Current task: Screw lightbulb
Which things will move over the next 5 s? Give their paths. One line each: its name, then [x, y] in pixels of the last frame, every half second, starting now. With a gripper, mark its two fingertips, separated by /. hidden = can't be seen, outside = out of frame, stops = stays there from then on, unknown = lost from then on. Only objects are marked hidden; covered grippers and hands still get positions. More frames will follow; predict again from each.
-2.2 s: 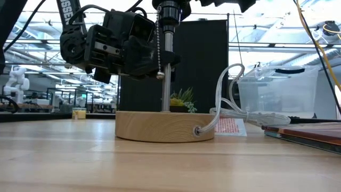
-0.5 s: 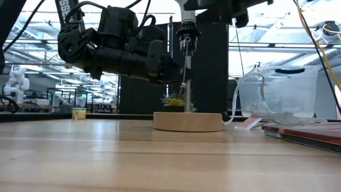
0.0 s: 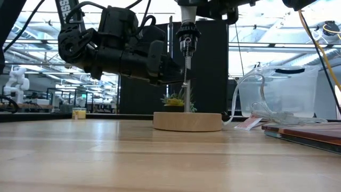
lamp with round wooden base: [188, 87] [189, 86] [181, 85] [175, 84] [174, 84] [173, 83] [179, 84] [186, 85] [188, 87] stops
white light bulb: [188, 5] [181, 4] [178, 2] [176, 1] hidden hidden [184, 2] [186, 3] [187, 4] stops
robot's left gripper: [195, 78]/[196, 78] [197, 73]/[197, 73] [188, 66]/[186, 65] [183, 66]/[180, 65] [182, 68]/[179, 66] [183, 70]/[180, 68] [187, 73]/[185, 71] [194, 80]/[193, 79] [194, 84]/[195, 83] stops
robot's right gripper: [180, 5]/[191, 14] [174, 0]/[180, 8] outside/[168, 1] outside outside outside outside [192, 9]/[187, 22] [190, 11]/[194, 22] [172, 17]/[182, 24] [174, 15]/[182, 20]

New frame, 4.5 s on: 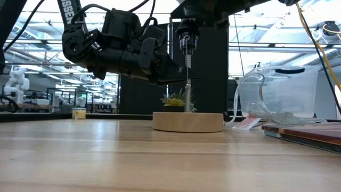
lamp with round wooden base: [188, 87] [188, 87] [187, 86] [182, 86] stops
white light bulb: [187, 4] [189, 4] [189, 3] [184, 2] [183, 1] [197, 3] [210, 11] [214, 33] [213, 54] [211, 74] [210, 95]
robot's left gripper: [194, 84]/[194, 84] [194, 84]/[194, 84] [195, 82]/[195, 82] [190, 75]/[188, 74] [187, 73]/[185, 72] [192, 71]/[190, 69] [196, 60]/[190, 50] [179, 41]/[171, 31] [153, 22]/[150, 15] [122, 5]/[121, 2] [112, 13]/[112, 13]
robot's right gripper: [172, 17]/[182, 24] [174, 15]/[182, 20] [176, 8]/[180, 12] outside/[170, 4] outside outside [202, 15]/[201, 19] [214, 54]/[213, 55] [216, 95]/[216, 94] [220, 115]/[219, 114] [221, 116]/[219, 114]

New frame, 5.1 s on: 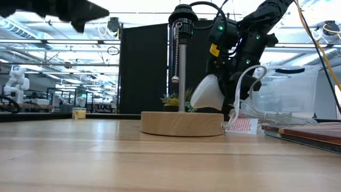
white light bulb: [210, 95] [210, 95] [210, 95] [210, 99] [210, 102] [209, 105] [209, 105] [209, 106] [208, 107] stops
robot's left gripper: [111, 12]/[111, 12] [100, 37]/[100, 36] [97, 42]/[97, 42] [93, 40]/[93, 40] [90, 44]/[90, 44] [90, 47]/[90, 47] stops
robot's right gripper: [221, 116]/[219, 114] [221, 116]/[219, 114] [221, 116]/[219, 114] [223, 121]/[221, 119] [221, 124]/[219, 121] [222, 124]/[219, 122] [222, 125]/[220, 122] [222, 125]/[220, 122] [221, 118]/[218, 115] [218, 91]/[213, 91] [206, 31]/[205, 32]

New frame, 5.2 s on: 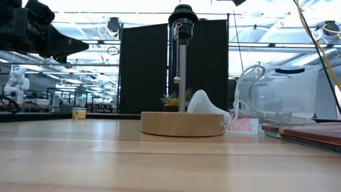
white light bulb: [206, 108] [206, 108] [207, 109] [211, 109] [213, 109] [212, 109] [211, 109] [208, 109] stops
robot's right gripper: [214, 1]/[214, 1] [250, 29]/[250, 29] [270, 46]/[270, 46] [281, 40]/[281, 40] [281, 30]/[281, 30] stops

